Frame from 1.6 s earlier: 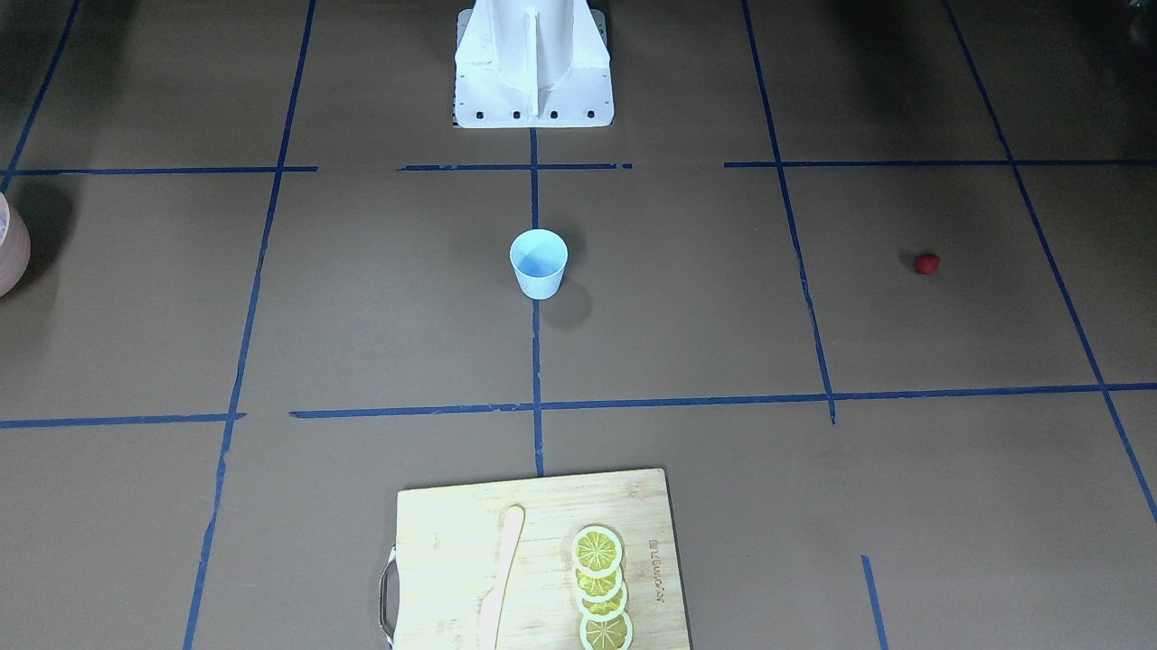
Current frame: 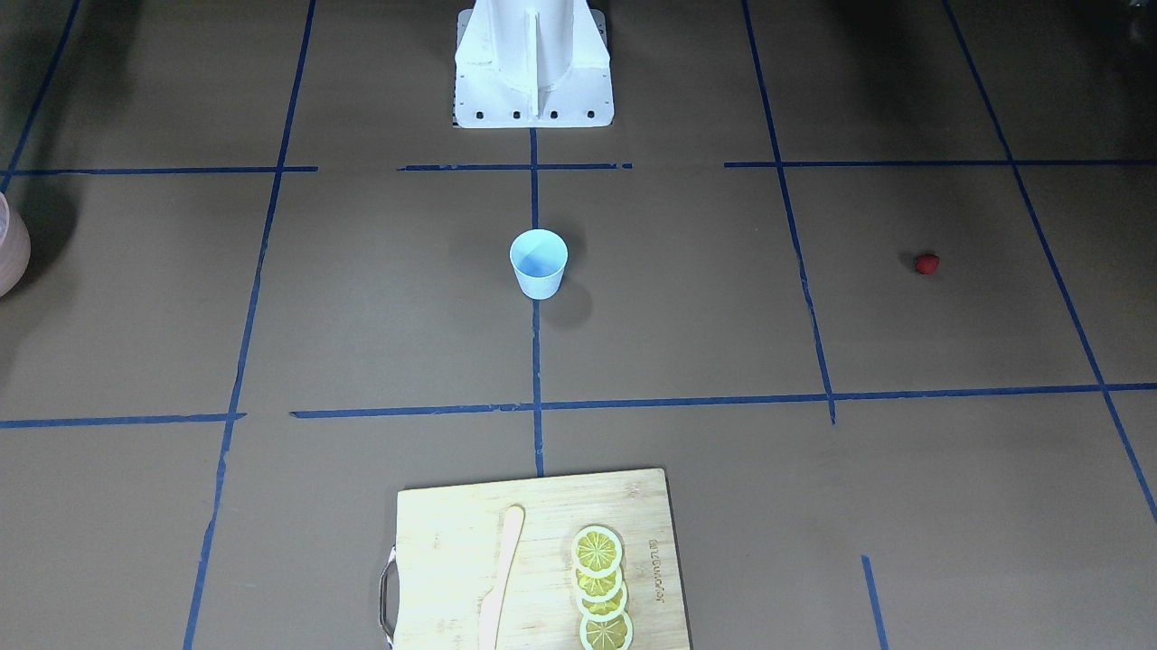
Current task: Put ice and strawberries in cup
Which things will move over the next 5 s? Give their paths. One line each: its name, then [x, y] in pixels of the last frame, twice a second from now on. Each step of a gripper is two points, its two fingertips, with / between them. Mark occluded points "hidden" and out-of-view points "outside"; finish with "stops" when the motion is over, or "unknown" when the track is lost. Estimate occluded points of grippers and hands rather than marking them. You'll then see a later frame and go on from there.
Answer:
clear ice cube: hidden hidden hidden hidden hidden hidden hidden hidden [82, 296] [289, 298] [398, 274]
left gripper: outside outside outside outside outside outside outside outside [66, 303]/[90, 293] [276, 305]/[300, 298] [386, 282]/[409, 278]

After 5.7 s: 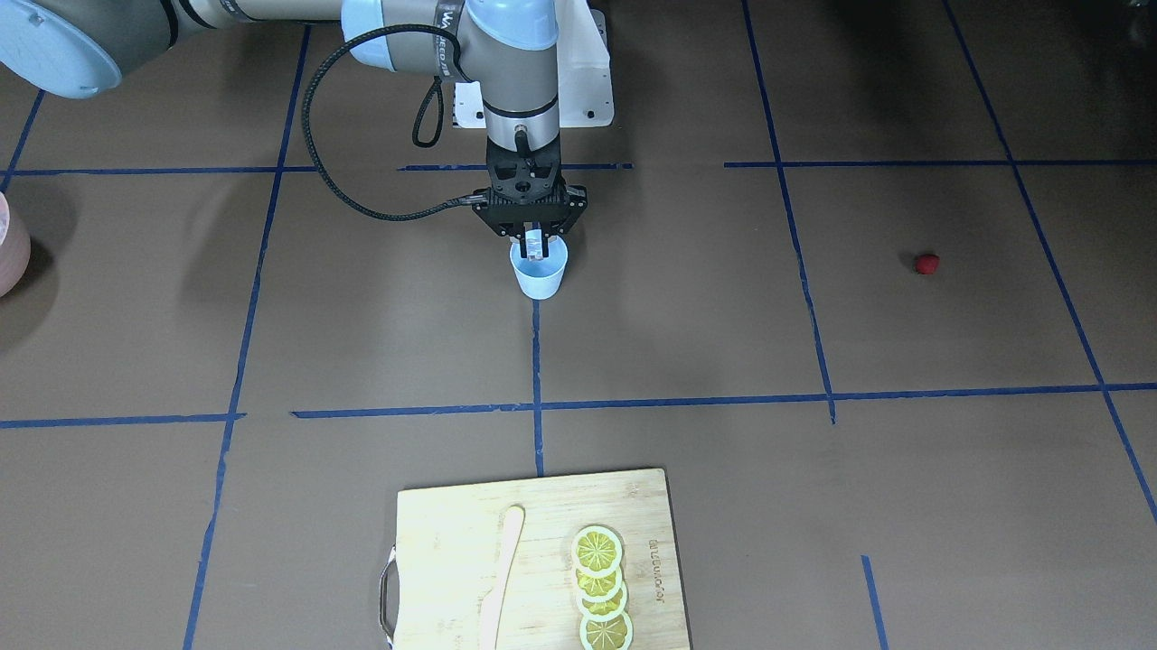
clear ice cube: [533, 240] [535, 253] [536, 266] [537, 276] stops
left gripper: [523, 249]/[544, 249] [506, 253]/[546, 252] [489, 257]/[548, 254] [439, 263]/[515, 257] [219, 279]/[305, 259] outside outside outside outside outside outside

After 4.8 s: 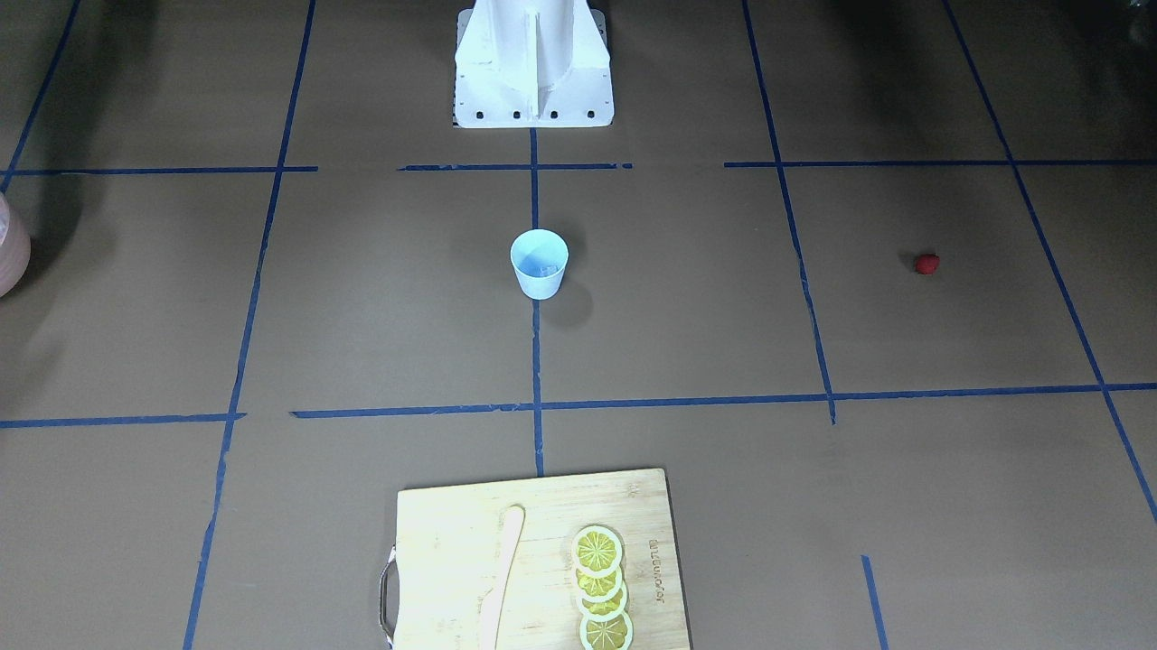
clear ice cube: hidden hidden hidden hidden hidden hidden [158, 262] [293, 255] [395, 243] [498, 232] [536, 238]
left gripper: outside outside outside outside outside outside [144, 268]/[173, 262] [279, 260]/[307, 256] [382, 248]/[410, 246] [485, 236]/[512, 236] [511, 234]/[550, 236]

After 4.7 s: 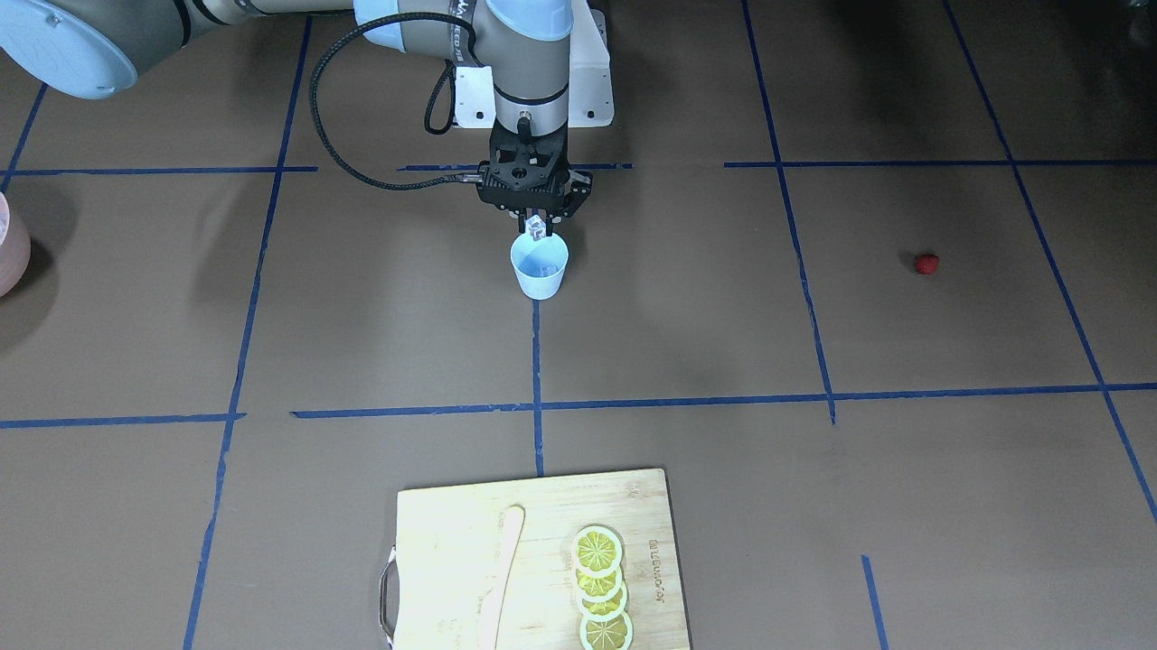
clear ice cube: [535, 227] [536, 244] [537, 260] stops
left gripper: [523, 231]/[550, 233] [504, 235]/[550, 238] [486, 240]/[550, 243] [391, 245]/[468, 243] [202, 252]/[286, 236] [47, 258]/[136, 231] outside outside outside outside outside

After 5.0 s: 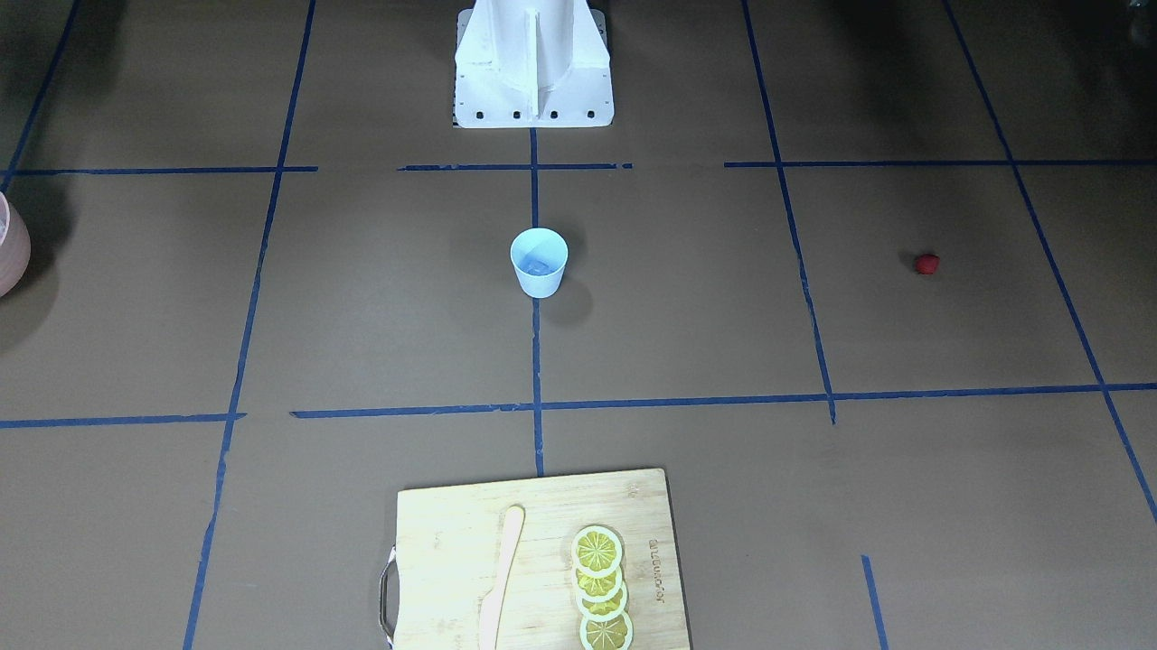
clear ice cube: hidden hidden hidden hidden hidden hidden [425, 253] [503, 250] [527, 243] [540, 243] [541, 250]
left gripper: outside outside outside outside outside outside [412, 253]/[439, 253] [492, 250]/[516, 252] [515, 246]/[538, 248] [507, 252]/[533, 254] [467, 269]/[500, 270]

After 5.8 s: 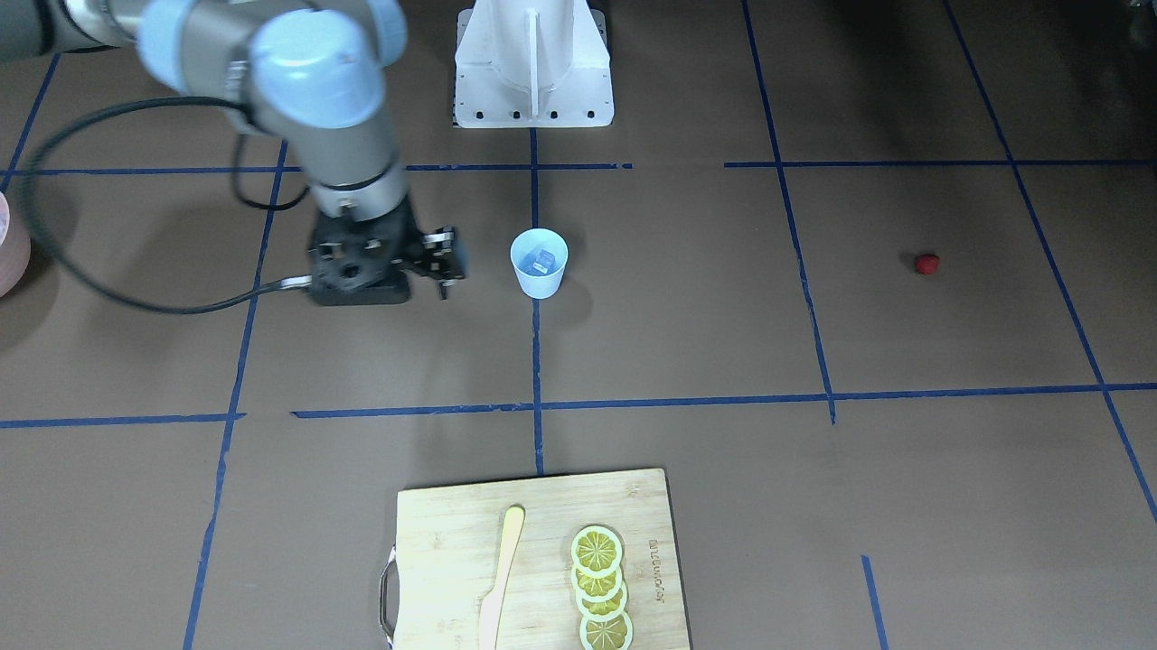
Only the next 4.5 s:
left gripper: [401, 296]/[445, 296] [121, 328]/[214, 310] outside outside outside outside outside outside outside outside
right gripper: outside outside outside [1063, 237]/[1143, 256] [1027, 245]/[1102, 261] [967, 259]/[1034, 270] [909, 273]/[969, 278] [912, 270]/[958, 274] [915, 268]/[947, 271] [917, 267]/[942, 269]

